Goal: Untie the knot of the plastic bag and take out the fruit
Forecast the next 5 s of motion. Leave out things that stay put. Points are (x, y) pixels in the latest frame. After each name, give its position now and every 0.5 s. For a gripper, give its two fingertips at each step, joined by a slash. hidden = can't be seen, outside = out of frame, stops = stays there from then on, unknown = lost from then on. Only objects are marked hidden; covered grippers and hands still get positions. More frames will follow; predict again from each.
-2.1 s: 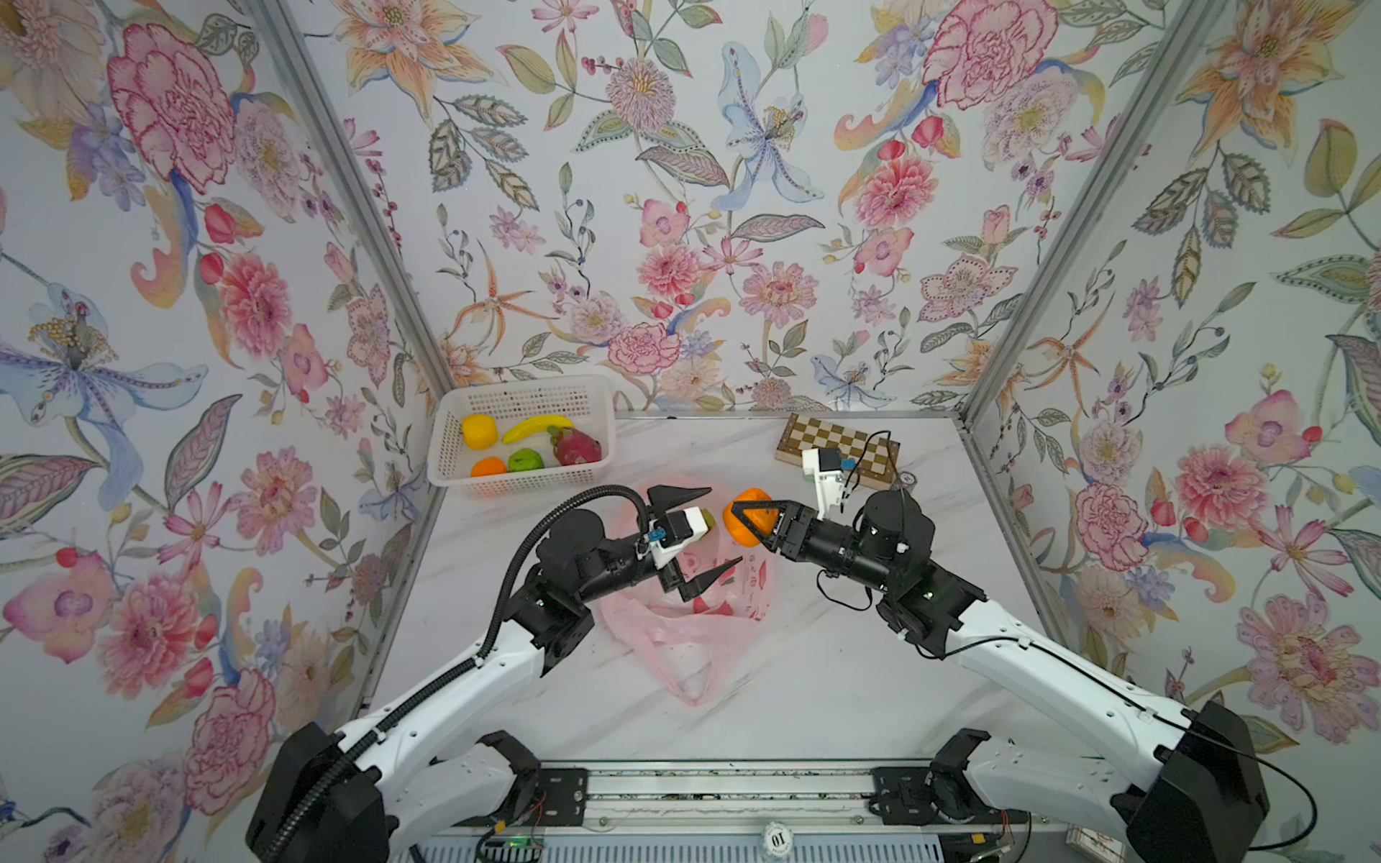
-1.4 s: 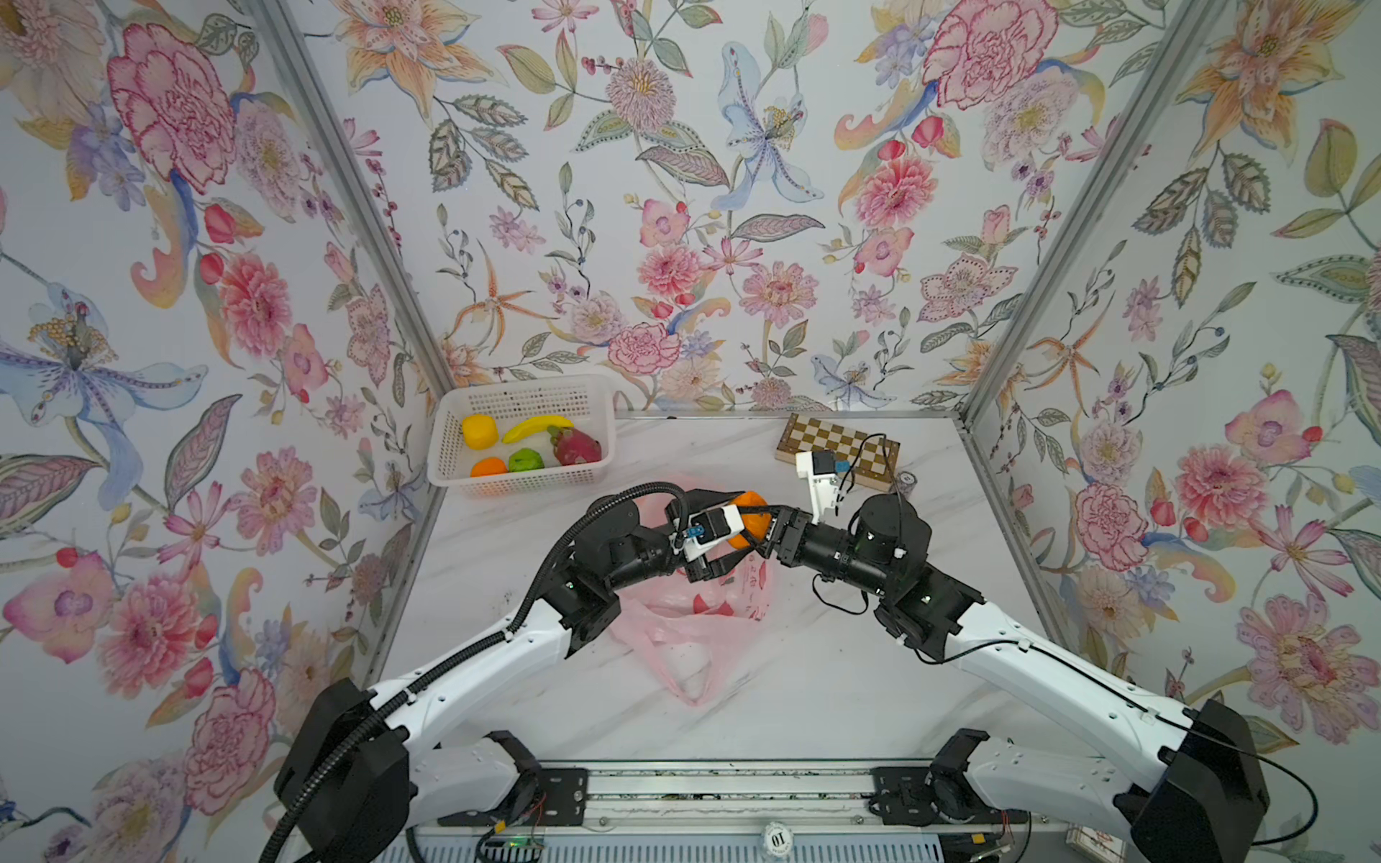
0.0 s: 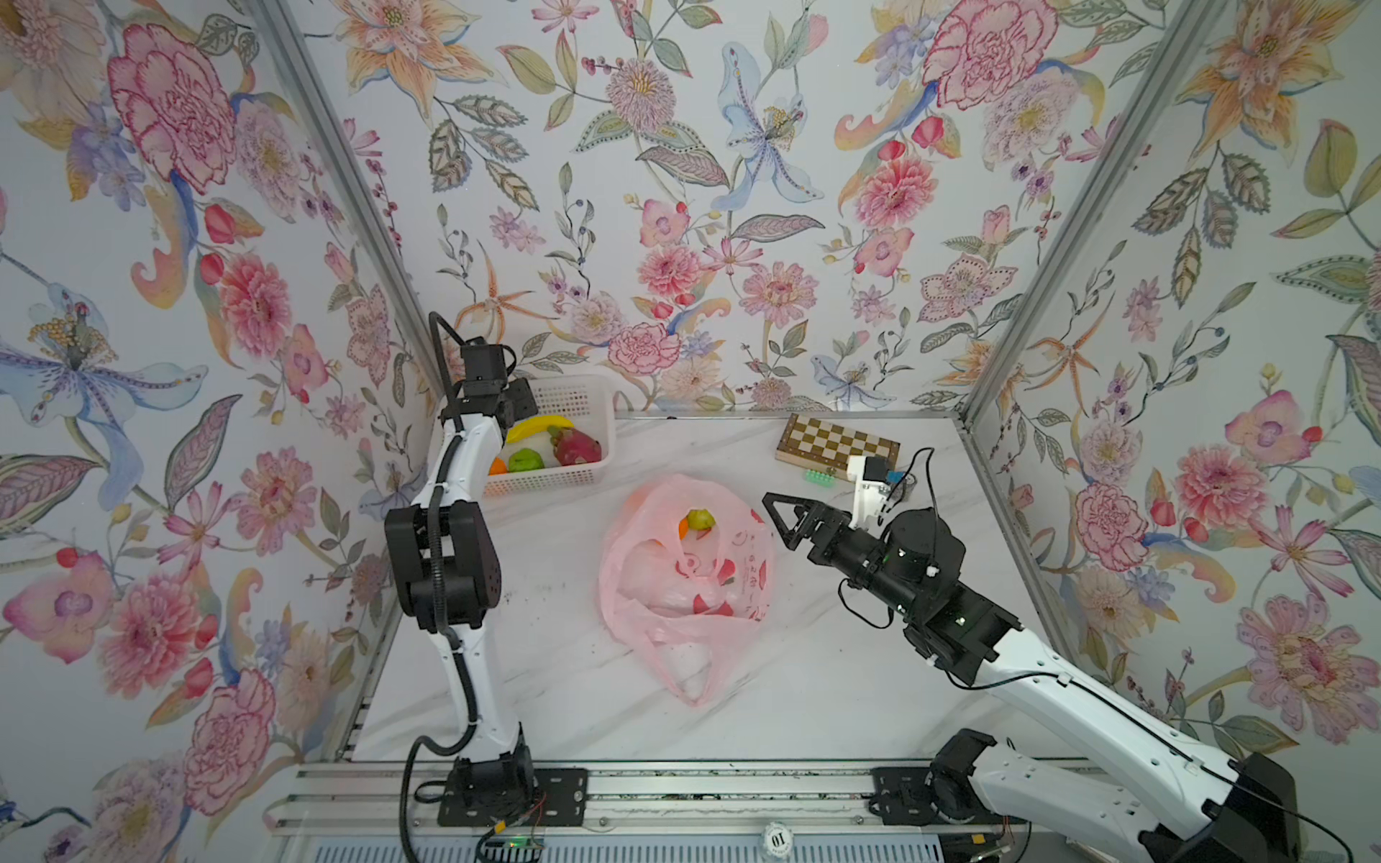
robot's left gripper: (490, 405)/(522, 394) (493, 448)/(522, 438) (490, 449)/(528, 435) (516, 412)/(554, 398) (667, 494)/(697, 536) (685, 529)/(670, 578) (678, 528)/(677, 529) (691, 467)/(691, 469) (697, 467)/(699, 467) (677, 493)/(678, 493) (664, 495)/(666, 495)
robot's right gripper: (766, 497)/(795, 507) (765, 501)/(795, 512) (765, 504)/(796, 514) (745, 514)/(781, 522) (743, 528)/(781, 536) (761, 536)/(798, 548) (779, 537)/(814, 550) (741, 550)/(775, 550) (689, 577)/(724, 568) (668, 561)/(708, 557) (653, 534)/(695, 542)

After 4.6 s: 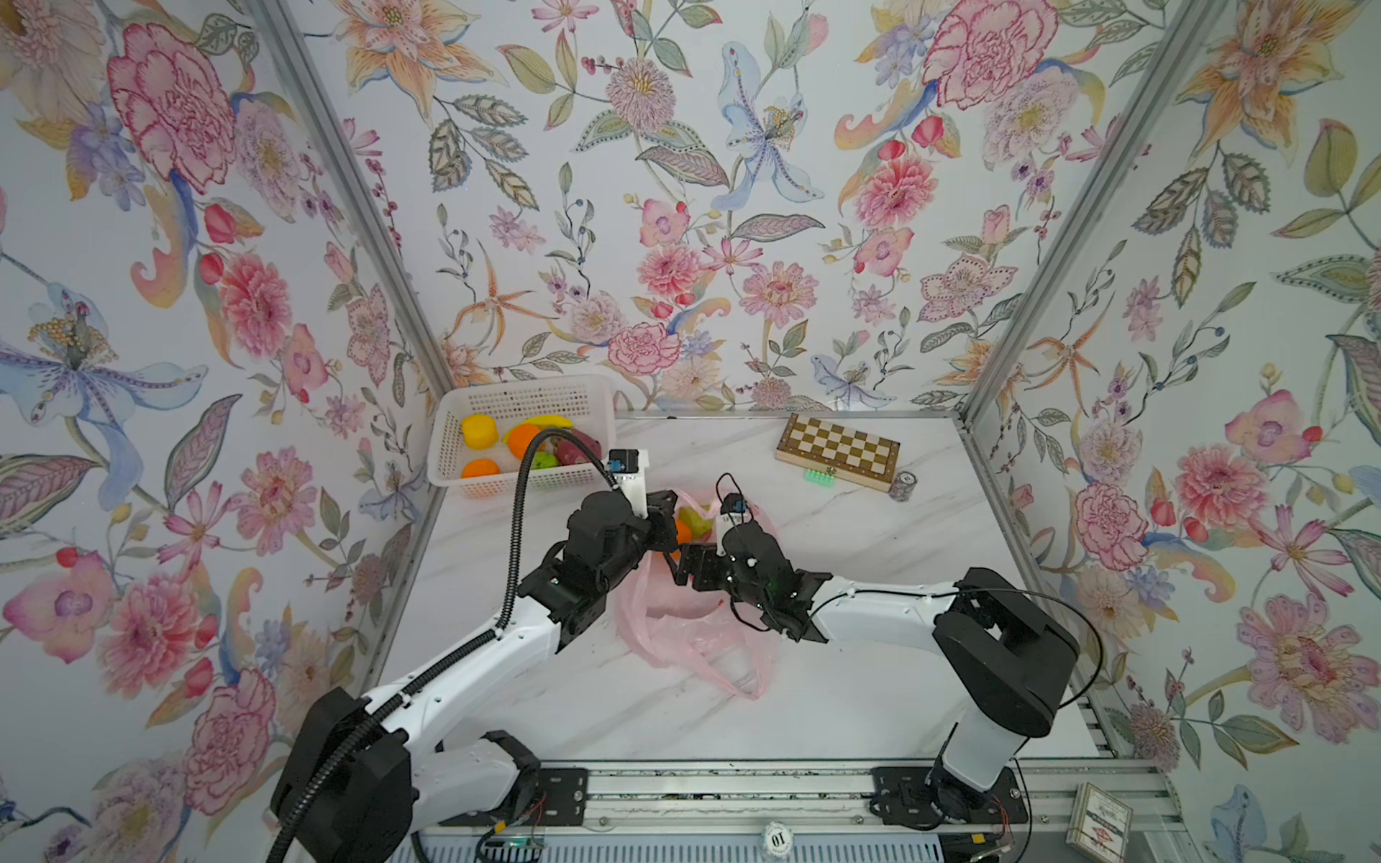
orange: (675, 535) (674, 534) (673, 535) (689, 549) (717, 540) (744, 465) (734, 444) (719, 444) (654, 394) (559, 376) hidden
robot's left gripper: (675, 493)/(677, 494) (663, 497)/(665, 497) (653, 500)/(654, 500) (635, 496)/(636, 496) (626, 495)/(646, 495) (655, 468)/(686, 497) (696, 422)/(728, 483) (721, 420)/(736, 467) (649, 376)/(678, 405) (537, 368)/(573, 375) (477, 419)/(511, 415)
robot's right gripper: (665, 551)/(705, 550) (653, 534)/(694, 543) (665, 539)/(686, 544) (676, 540)/(698, 543) (710, 553)/(729, 551) (753, 460)/(768, 462) (723, 450)/(734, 453) (716, 452)/(726, 454) (726, 433)/(752, 437) (730, 435)/(762, 441) (715, 448)/(753, 451)

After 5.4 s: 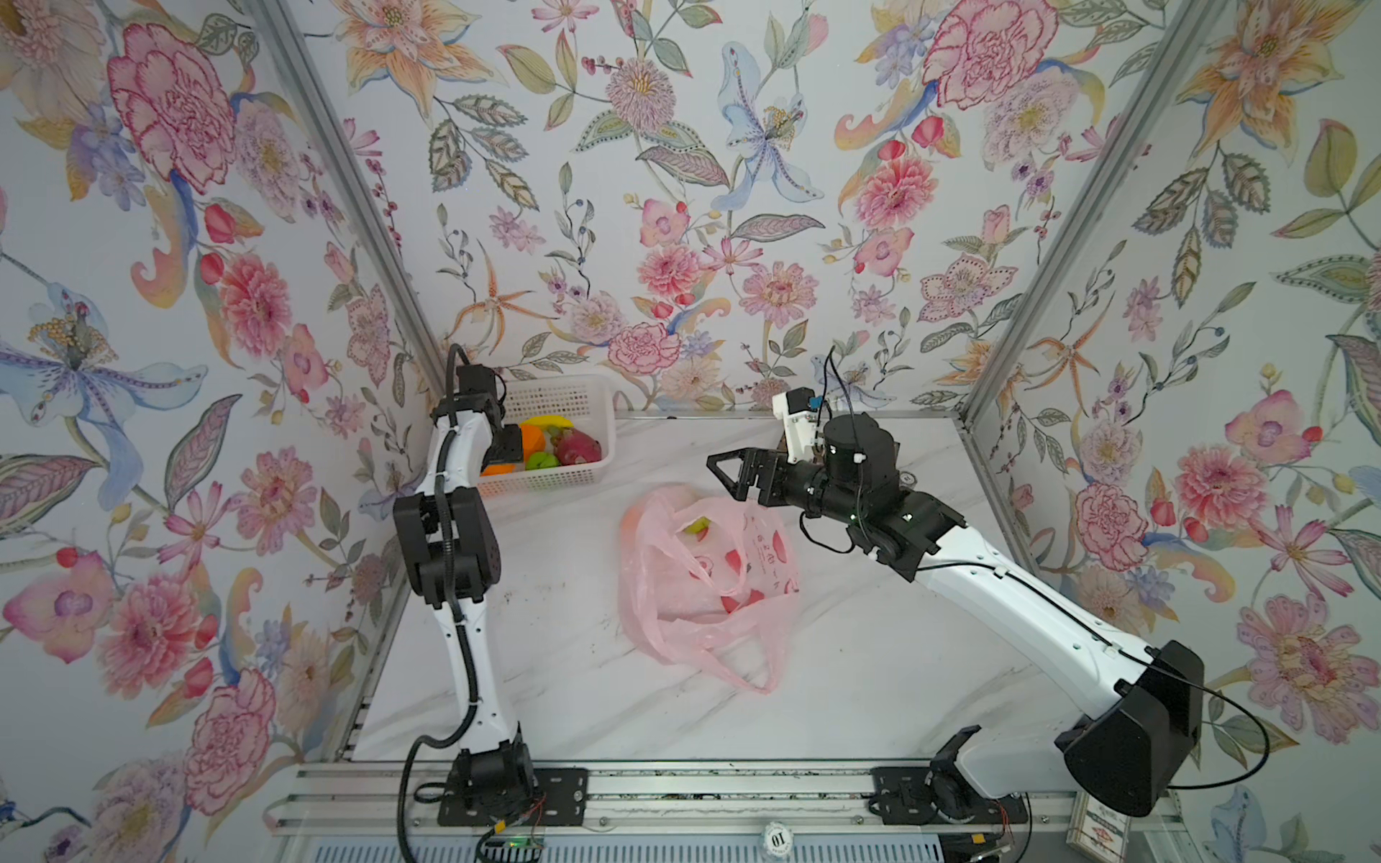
pink plastic bag: (708, 583) (708, 583) (708, 583) (708, 583) (708, 583) (708, 583) (703, 573) (703, 567) (707, 555) (713, 547) (718, 544)
green pear: (695, 526) (695, 526) (695, 526) (695, 526) (695, 526) (695, 526) (695, 519) (695, 513) hidden hidden (695, 490)
robot's left gripper: (479, 457)/(511, 454) (476, 464)/(518, 460) (473, 436)/(518, 428) (589, 419)/(628, 429) (665, 494)/(680, 551) (680, 523)/(681, 565) (682, 483)/(692, 498) (684, 471)/(694, 477) (674, 480)/(685, 485) (663, 485)/(675, 489) (654, 482)/(667, 486)
robot's right gripper: (709, 461)/(749, 462) (708, 464)/(750, 466) (718, 468)/(760, 470) (740, 494)/(783, 501) (759, 504)/(801, 518) (758, 510)/(800, 524) (711, 548)/(752, 545) (678, 538)/(725, 535) (670, 514)/(715, 520) (685, 504)/(712, 509) (698, 509)/(716, 511)

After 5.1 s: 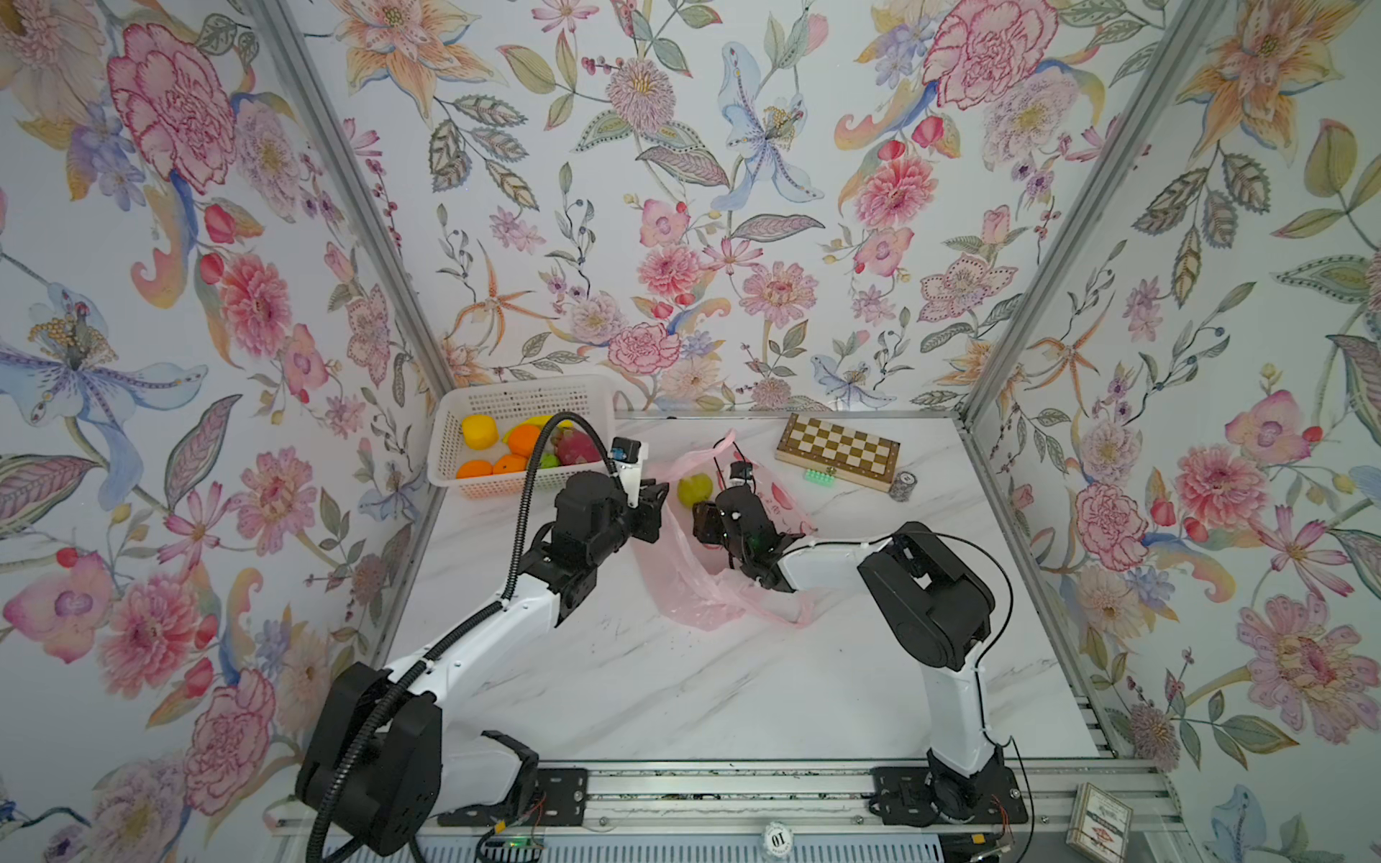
pink plastic bag: (719, 544) (723, 535) (723, 537) (723, 531) (725, 538) (727, 546) (725, 548) (725, 550) (726, 554) (727, 557) (738, 565)
green pear: (695, 490) hidden hidden hidden hidden (710, 505) (712, 533) (712, 550) (714, 551) (718, 551) (765, 538)
orange: hidden (645, 511) (645, 511) (647, 513) (650, 518) (652, 522) (645, 526) (645, 529) (644, 534) (642, 540) (649, 548)
robot's left gripper: (654, 482)/(667, 486) (601, 435)/(638, 432) (639, 438)/(672, 432) (672, 449)/(693, 447) (689, 470)/(703, 469) (688, 478)/(701, 476) (676, 481)/(690, 479) (676, 485)/(692, 484) (675, 487)/(691, 485) (668, 489)/(684, 488) (653, 473)/(683, 471)
robot's right gripper: (694, 506)/(720, 509) (690, 485)/(719, 501) (689, 490)/(716, 506) (689, 494)/(726, 497) (683, 496)/(709, 496) (699, 517)/(715, 516) (712, 518)/(728, 517) (691, 521)/(726, 520) (678, 546)/(703, 541) (710, 537)/(728, 536) (752, 527)/(766, 534)

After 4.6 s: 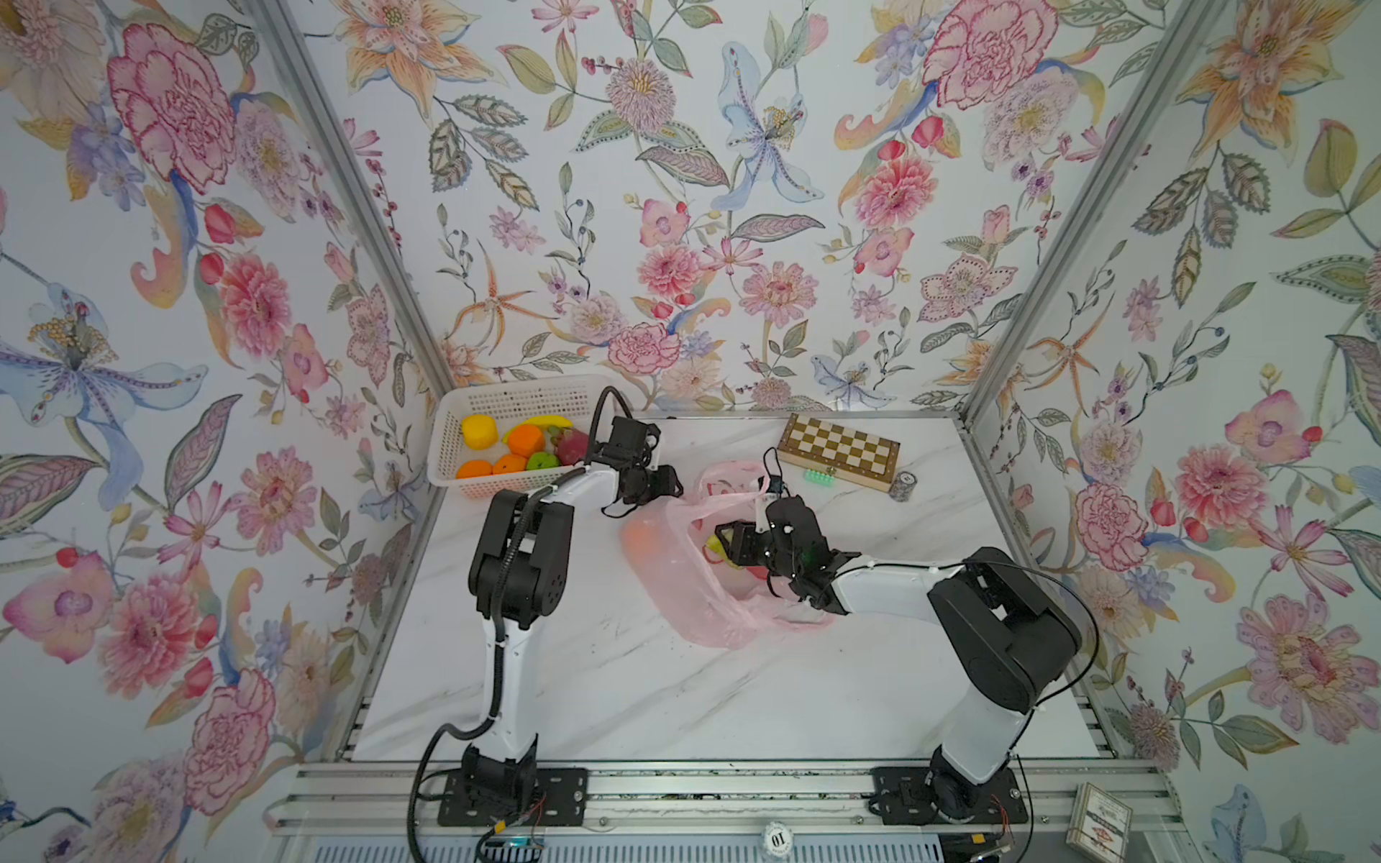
pink plastic bag: (727, 557) (740, 567) (753, 578) (764, 587) stops
green pear: (721, 548) (776, 535) (832, 522) (863, 501) (798, 451) (786, 447) (775, 451) (776, 447) (722, 405) (599, 372) hidden
orange: (641, 542) (651, 550) (661, 558) stops
robot's left gripper: (665, 490)/(682, 489) (651, 462)/(682, 460) (685, 421)/(718, 438) (728, 435)/(752, 480) (760, 434)/(773, 496) (776, 445)/(774, 480) (778, 427)/(779, 468) (775, 439)/(777, 456) (717, 409)/(726, 428) (571, 367)/(590, 373) (476, 400)/(494, 398)
robot's right gripper: (717, 530)/(735, 531) (764, 519)/(777, 527) (798, 512)/(814, 522) (873, 464)/(886, 479) (794, 425)/(802, 443) (776, 419)/(781, 440) (766, 419)/(769, 440) (767, 412)/(772, 446) (844, 389)/(850, 431) (836, 419)/(854, 458) (833, 429)/(854, 466)

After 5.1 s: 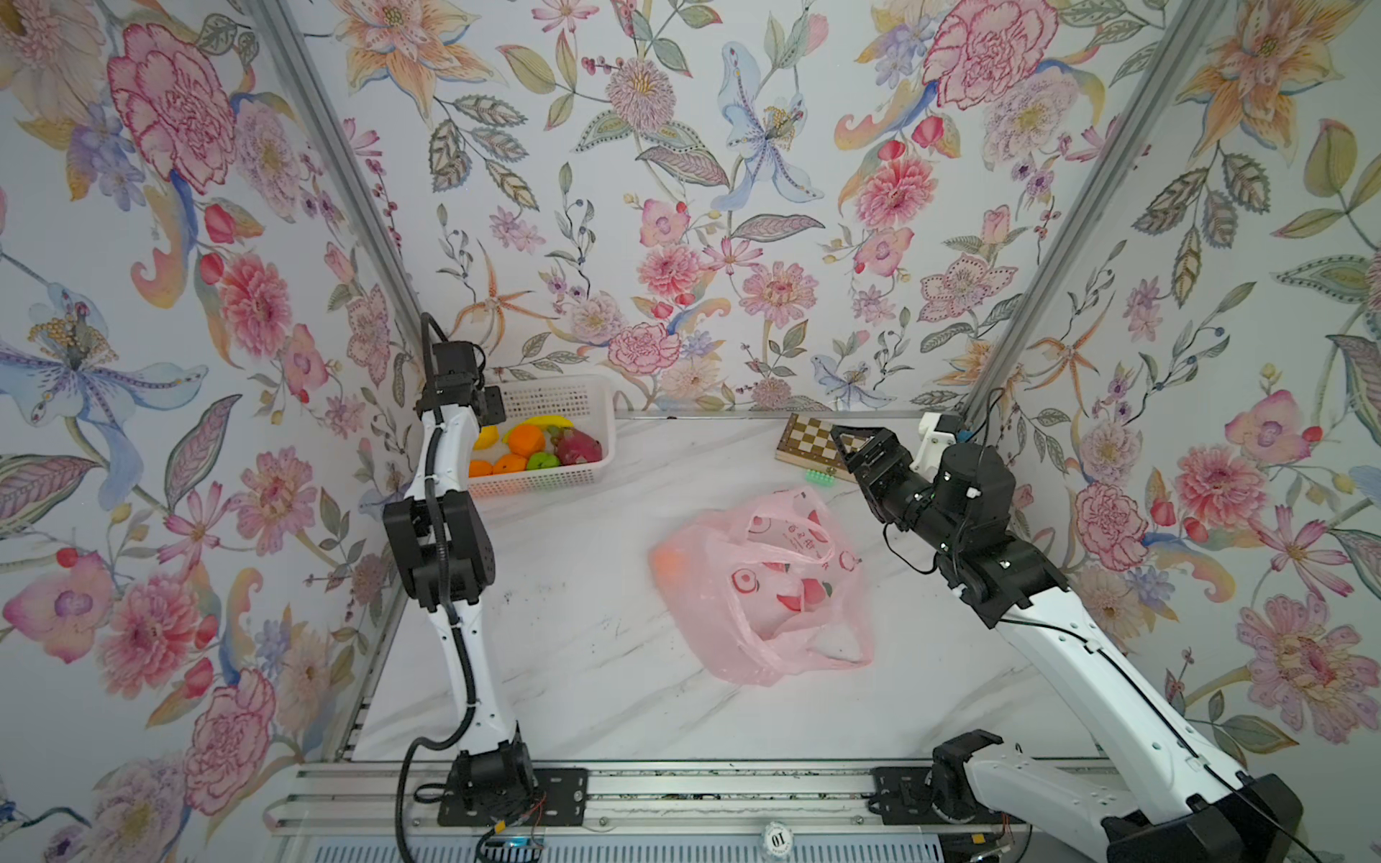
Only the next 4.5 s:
orange: (669, 565) (669, 565) (669, 565) hidden hidden hidden hidden hidden hidden (747, 561)
robot's left gripper: (471, 409)/(489, 406) (472, 440)/(516, 433) (504, 390)/(553, 378) (680, 445)/(727, 471) (767, 519)/(787, 573) (770, 515)/(770, 517) (772, 461)/(796, 485) (687, 456)/(727, 475) (654, 553)/(685, 560) (664, 569)/(683, 572)
robot's right gripper: (834, 430)/(855, 468) (839, 431)/(860, 469) (840, 470)/(869, 501) (858, 512)/(893, 543) (854, 521)/(888, 550) (817, 539)/(846, 553) (744, 561)/(768, 567) (748, 559)/(789, 572) (721, 578)/(764, 581) (734, 581)/(753, 581)

